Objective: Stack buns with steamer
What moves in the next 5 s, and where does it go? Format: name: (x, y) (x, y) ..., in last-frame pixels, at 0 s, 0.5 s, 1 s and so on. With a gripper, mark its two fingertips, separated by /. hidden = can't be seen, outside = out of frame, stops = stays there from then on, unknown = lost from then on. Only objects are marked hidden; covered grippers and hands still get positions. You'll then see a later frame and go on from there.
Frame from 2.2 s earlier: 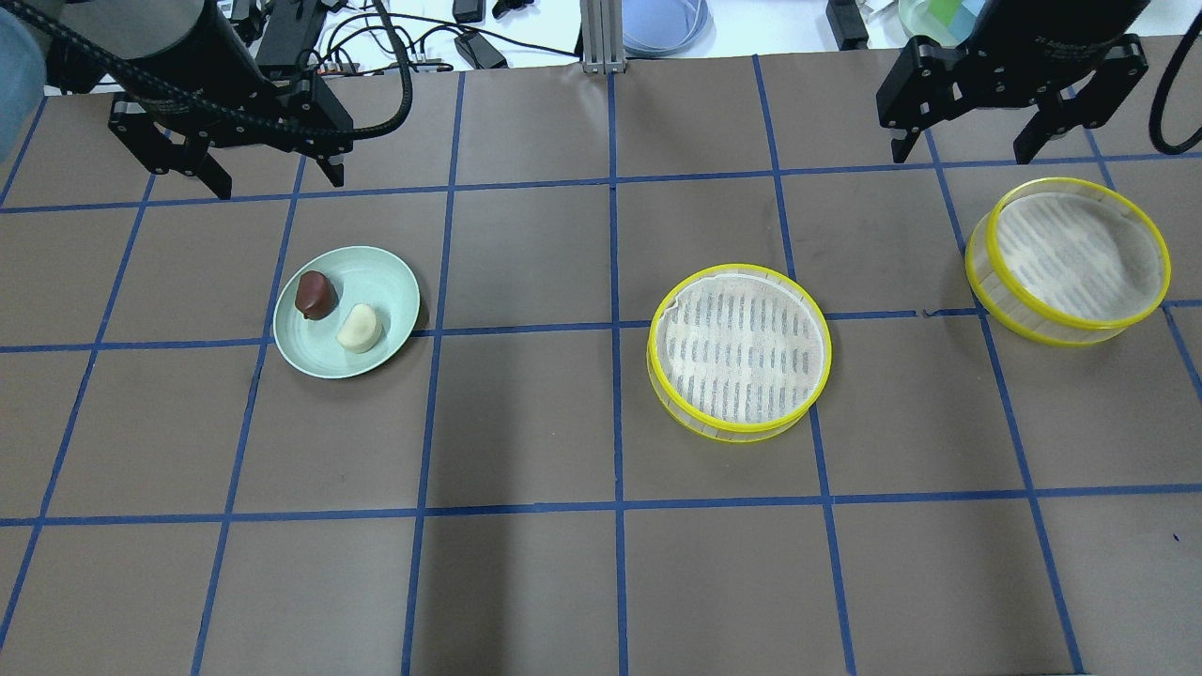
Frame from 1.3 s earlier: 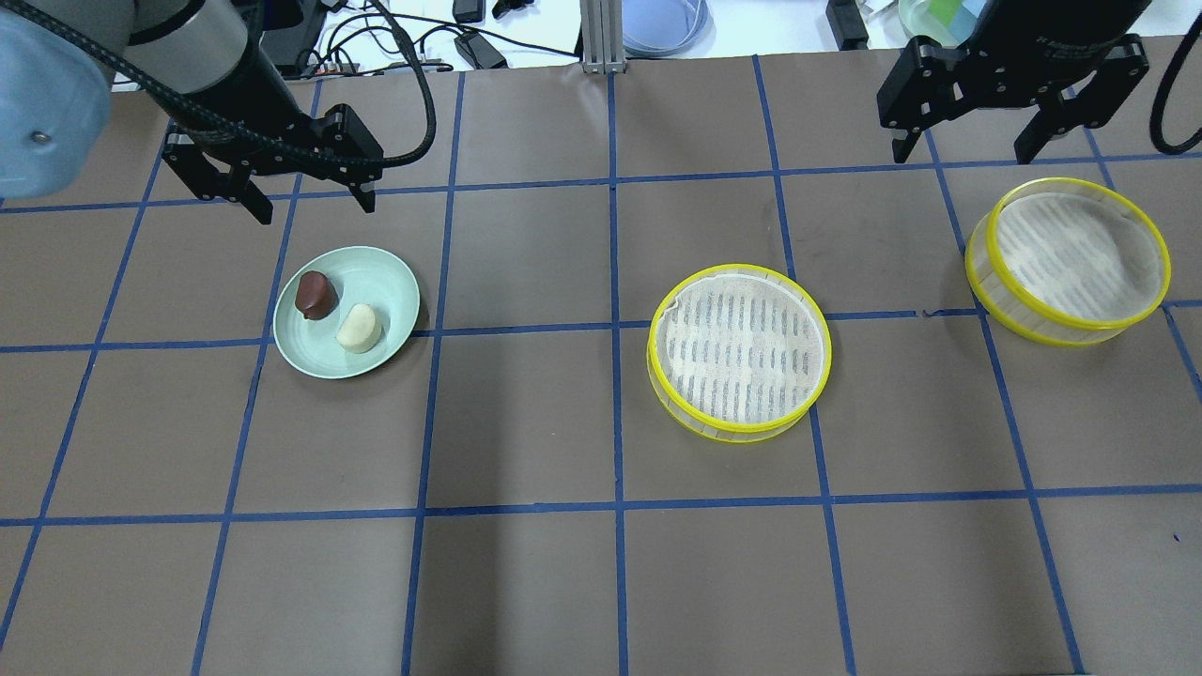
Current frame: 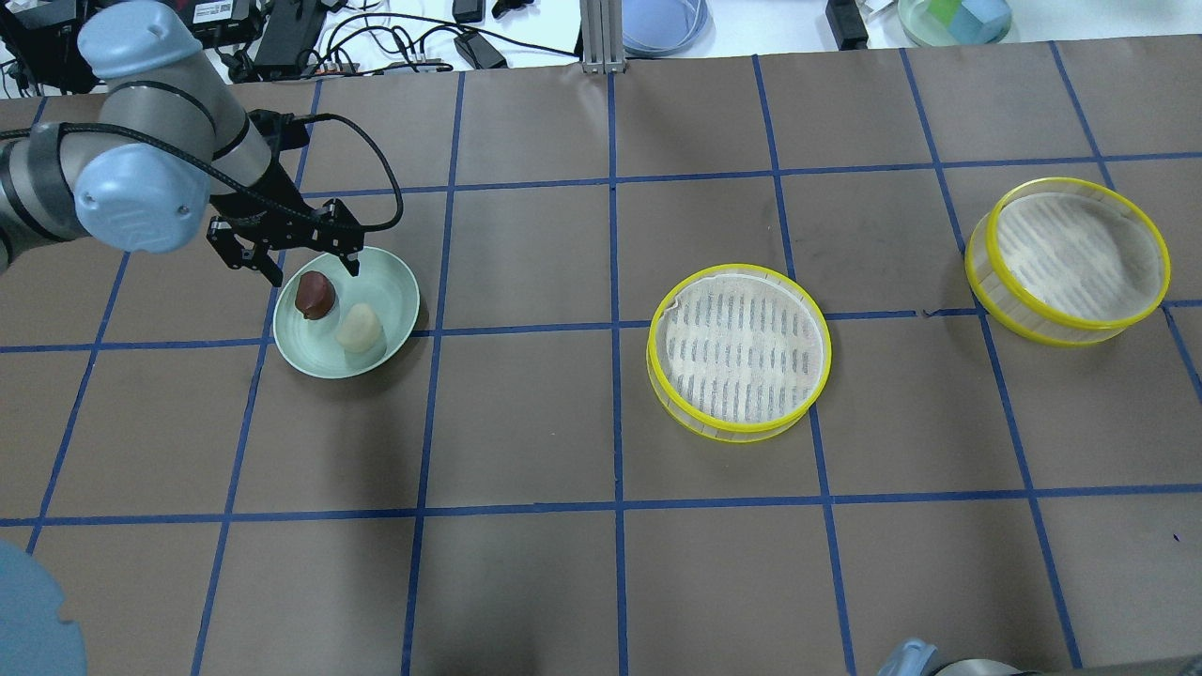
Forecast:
white bun: (359, 329) (359, 329) (357, 329) (358, 321) (376, 299) (495, 290) (607, 293) hidden (730, 307) (738, 336) hidden
yellow-rimmed steamer basket: (1067, 261) (1067, 261) (1067, 261) (1071, 272) (1079, 283) (1075, 269) (1054, 257) (1020, 257) (976, 267) (929, 267) (879, 278)
robot's left gripper: (294, 295)/(363, 285) (319, 328)/(381, 319) (329, 332)/(384, 324) (353, 325)/(364, 323) (378, 288)/(386, 287) (504, 280)/(510, 279) (644, 289)/(650, 285) (702, 314)/(707, 311) (690, 332)/(736, 300) (682, 335)/(742, 294) (651, 306)/(716, 269)
robot's right gripper: outside (1178, 196)/outside (1132, 246)/(1194, 234) (1153, 256)/(1173, 252) (1172, 253)/(1179, 252) (1182, 235)/(1188, 234) (1161, 228)/(1168, 227) (1128, 237)/(1135, 236) (1079, 251)/(1087, 251) (1040, 254)/(1048, 254) (1018, 262)/(1026, 262)

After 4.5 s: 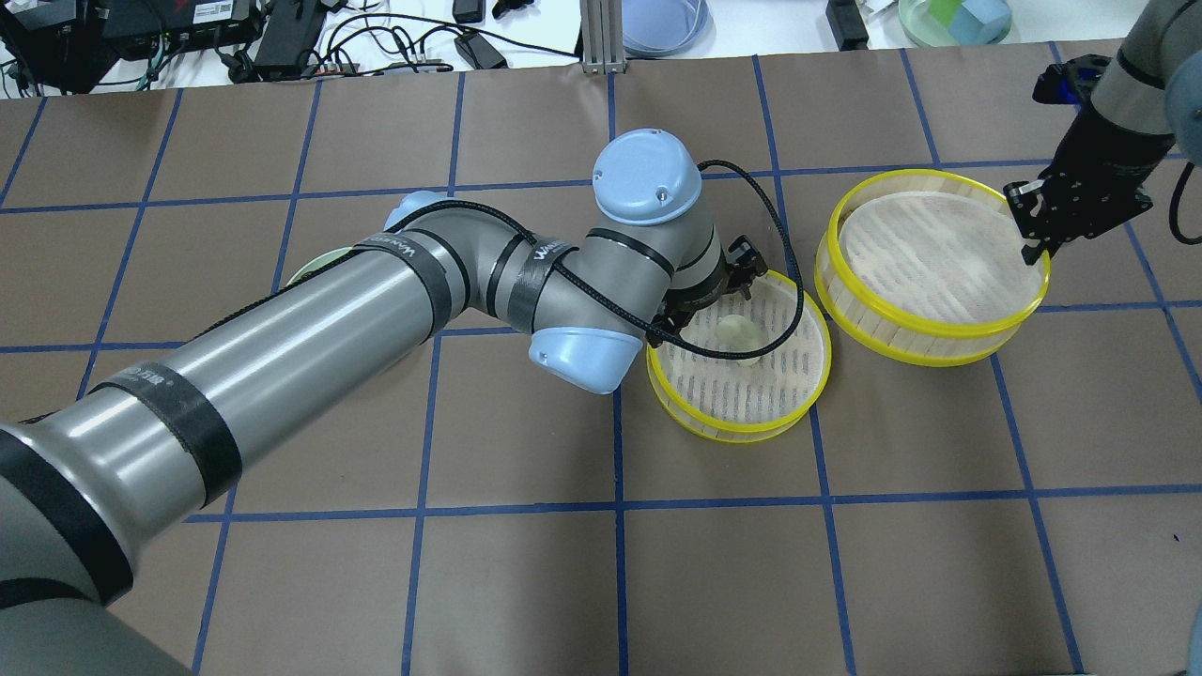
brown bun: hidden hidden (316, 295) (316, 295) (316, 295) (316, 295) (316, 295) (316, 294) (317, 291) (316, 282) (329, 261)
yellow-rimmed steamer basket: (932, 267) (882, 278) (832, 289) (773, 306) (759, 320) (751, 325) (745, 328) (740, 330) (738, 327) (743, 333) (745, 336)
robot's left gripper: (682, 336)/(742, 294) (656, 310)/(721, 272) (509, 261)/(582, 238) (320, 241)/(395, 233) (252, 259)/(322, 255) (265, 271)/(330, 267) (285, 294)/(344, 290) (297, 300)/(343, 296) (315, 293)/(322, 293) (314, 284)/(320, 283) (329, 261)/(334, 261)
robot's right gripper: (1041, 254)/(1049, 254) (1021, 261)/(1028, 261) (952, 275)/(959, 276) (871, 305)/(879, 305) (856, 320)/(863, 321) (850, 321)/(857, 321) (844, 321)/(851, 321) (837, 325)/(844, 325) (835, 316)/(842, 316) (838, 320)/(845, 319) (840, 330)/(847, 329)

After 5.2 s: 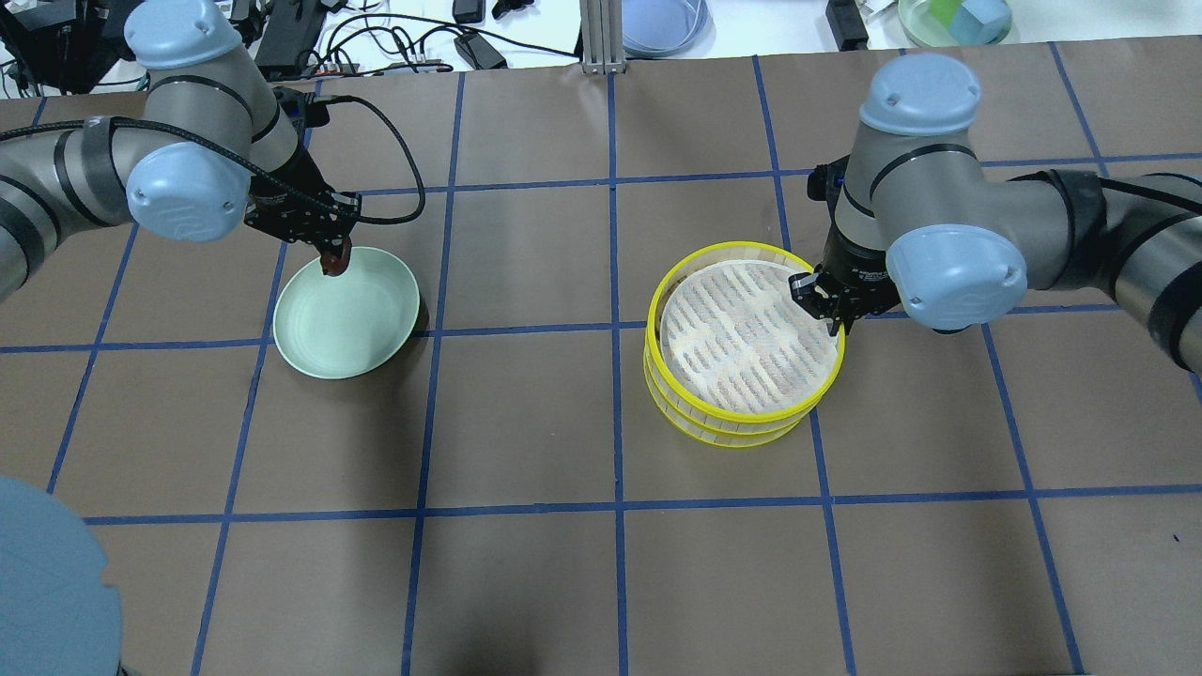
brown bun: (334, 253) (348, 233) (361, 234) (389, 236) (471, 241) (582, 264) (660, 280) (722, 292) (745, 319) (724, 364) (718, 374)
robot's left gripper: (333, 253)/(339, 252) (347, 229)/(353, 228) (368, 230)/(374, 229) (369, 233)/(376, 232) (451, 236)/(457, 234) (594, 263)/(600, 260) (692, 291)/(698, 289) (714, 311)/(746, 297) (696, 317)/(768, 286) (674, 292)/(749, 263) (515, 216)/(597, 196)
robot's right gripper: (841, 327)/(848, 327) (838, 314)/(845, 314) (842, 323)/(849, 322) (837, 323)/(860, 322) (837, 223)/(928, 219) (867, 128)/(981, 128) (861, 133)/(976, 145) (860, 160)/(975, 172) (862, 174)/(975, 172) stops

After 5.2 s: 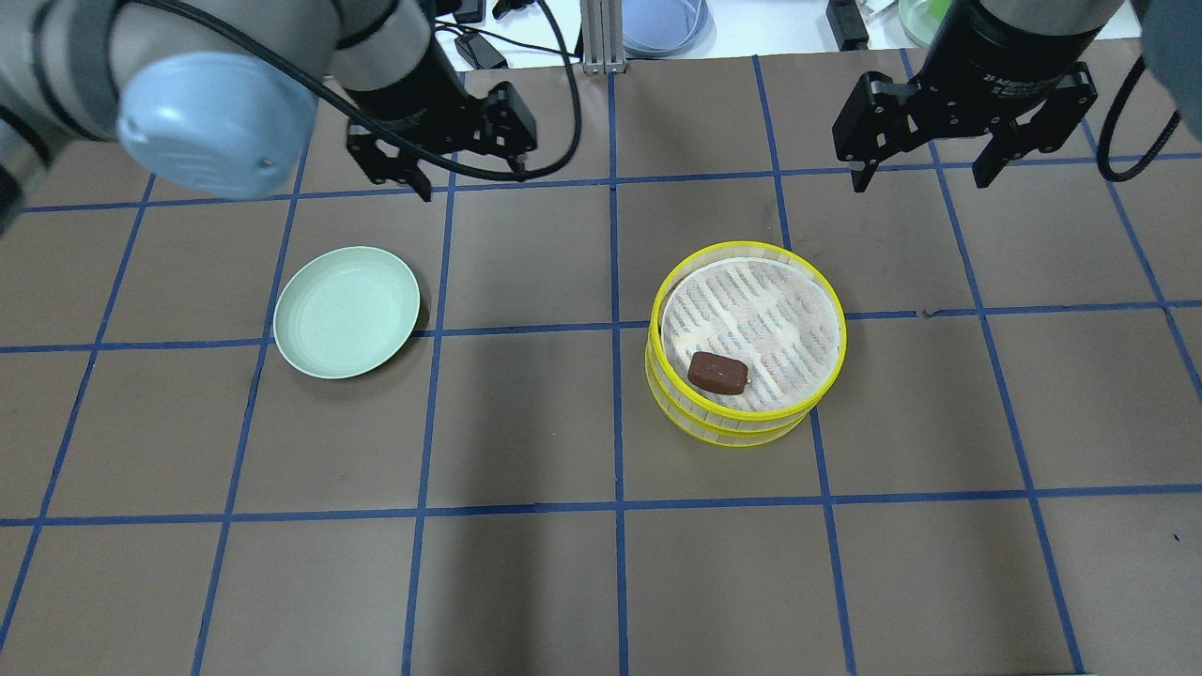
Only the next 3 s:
robot's left gripper: (438, 196)/(523, 177) (258, 185)/(361, 176) (247, 196)/(352, 188) (256, 198)/(359, 191) (261, 205)/(363, 197) stops

